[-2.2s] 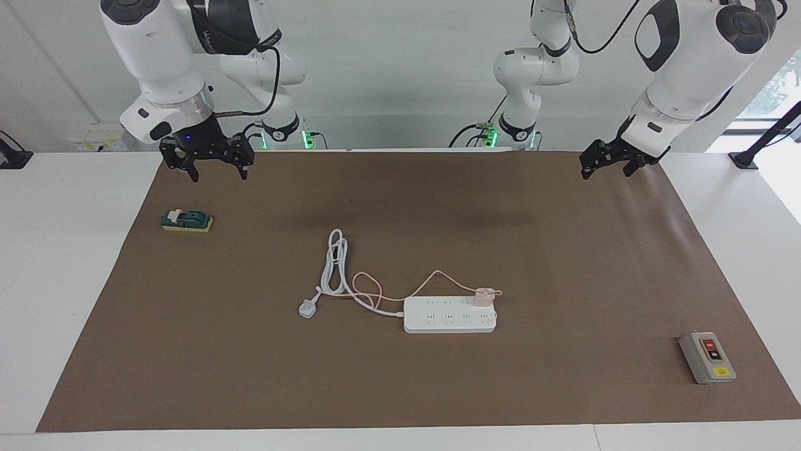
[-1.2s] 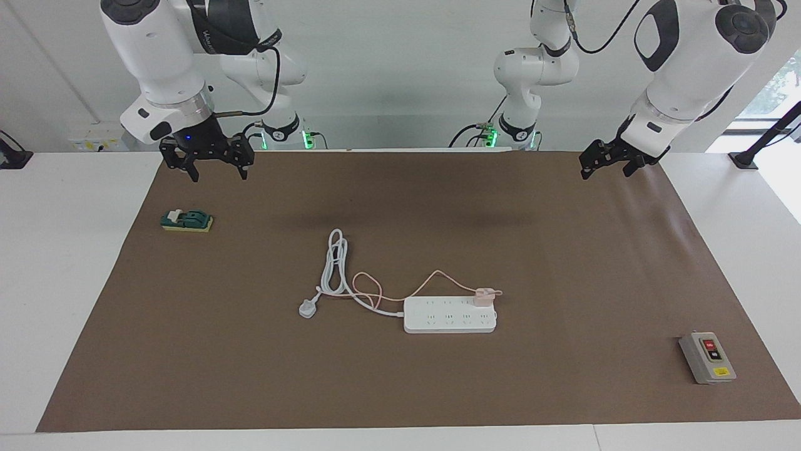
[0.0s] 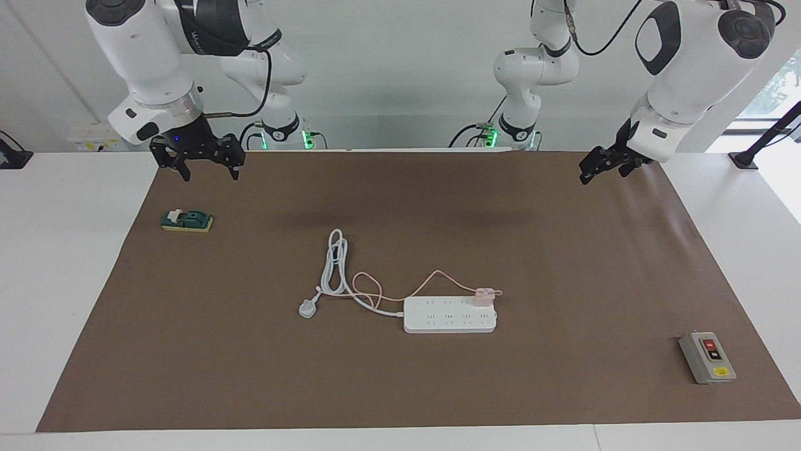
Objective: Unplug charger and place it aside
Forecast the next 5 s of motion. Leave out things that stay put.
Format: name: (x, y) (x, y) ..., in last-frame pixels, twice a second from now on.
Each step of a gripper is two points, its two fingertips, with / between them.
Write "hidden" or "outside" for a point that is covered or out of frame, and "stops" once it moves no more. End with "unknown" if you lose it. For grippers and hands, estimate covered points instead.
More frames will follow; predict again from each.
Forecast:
robot's left gripper: (585, 182)/(620, 174) (555, 226)/(581, 204) (545, 268)/(555, 234) (535, 291)/(533, 253) (506, 311)/(499, 273) (496, 319)/(488, 283) (496, 318)/(488, 283) (495, 317)/(488, 282) (493, 315)/(486, 282) (488, 309)/(484, 287) (487, 305)/(485, 294)
robot's right gripper: (189, 177)/(234, 176) (180, 178)/(224, 182) (211, 172)/(242, 190) (236, 176)/(239, 206) (297, 189)/(294, 221) (347, 207)/(344, 240) (377, 232)/(375, 267) (398, 257)/(397, 291) (399, 257)/(398, 291) (407, 271)/(408, 306) (408, 280)/(411, 314)

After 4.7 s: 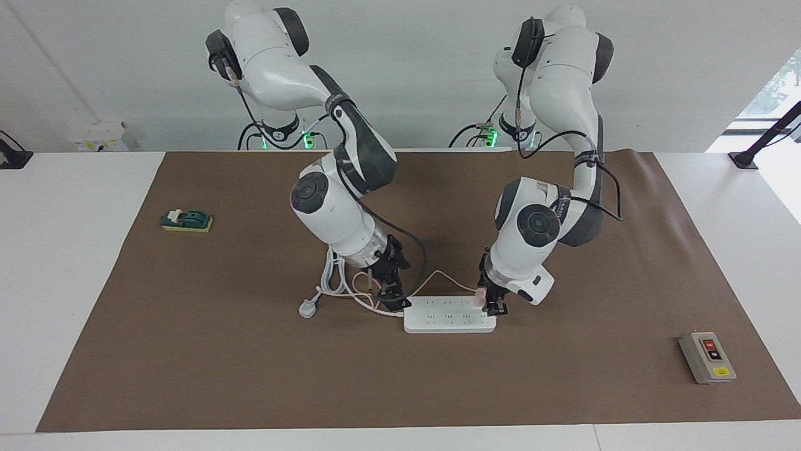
robot's right gripper: (410, 276)/(412, 311) (405, 279)/(408, 314) (387, 274)/(393, 310) (393, 270)/(400, 304) (398, 284)/(404, 319) (405, 290)/(409, 325) (416, 293)/(420, 327) (416, 295)/(420, 329) (420, 295)/(422, 329) (423, 294)/(425, 328) (425, 292)/(430, 326)

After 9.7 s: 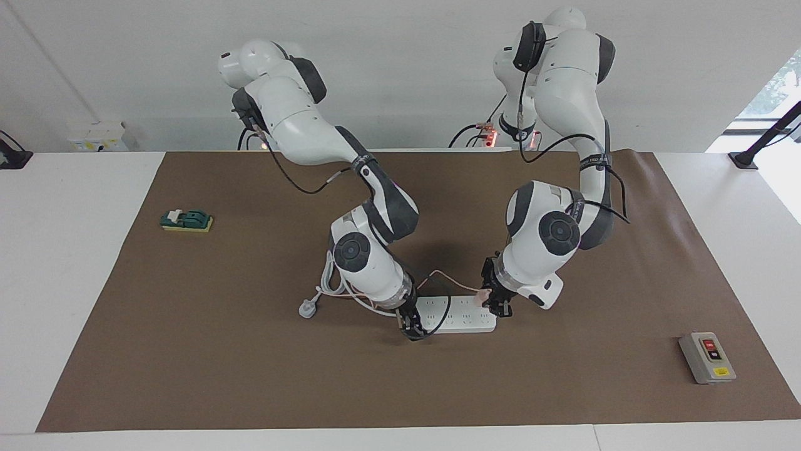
pink charger with cable: (484, 297) (485, 297) (485, 297) (486, 297) (498, 296) (549, 274) (611, 243) (683, 211) (673, 215) (588, 287) (588, 287)
robot's left gripper: (488, 305)/(485, 293) (489, 305)/(486, 293) (489, 305)/(486, 293) (489, 305)/(486, 293) (503, 304)/(500, 292) (548, 283)/(544, 271) (620, 250)/(620, 238) (685, 216)/(686, 208) (632, 239)/(637, 231) (627, 240)/(651, 220) (620, 192)/(655, 179)
robot's right gripper: (419, 301)/(423, 332) (419, 301)/(424, 332) (419, 301)/(423, 332) (419, 301)/(423, 332) (419, 301)/(423, 332) (418, 301)/(423, 332) (418, 300)/(423, 332) (396, 293)/(400, 328) (340, 265)/(349, 300) (243, 217)/(269, 238) (187, 182)/(233, 188)

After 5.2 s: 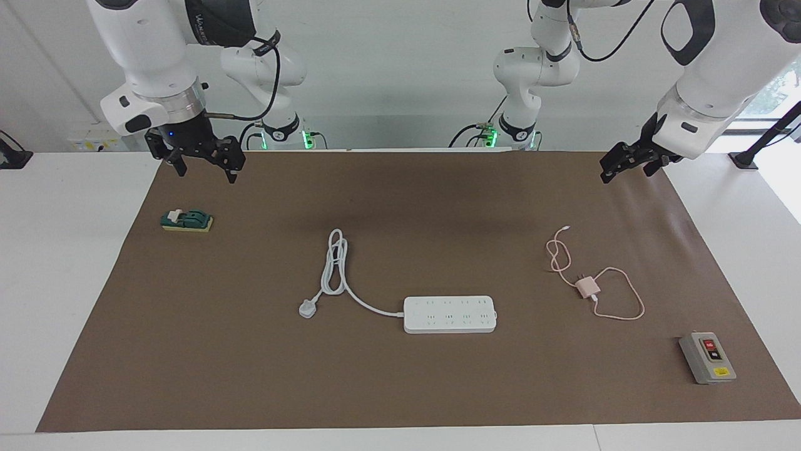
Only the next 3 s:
robot's left gripper: (607, 179)/(647, 172) (592, 194)/(632, 191) (588, 196)/(628, 194) (597, 183)/(637, 181) stops

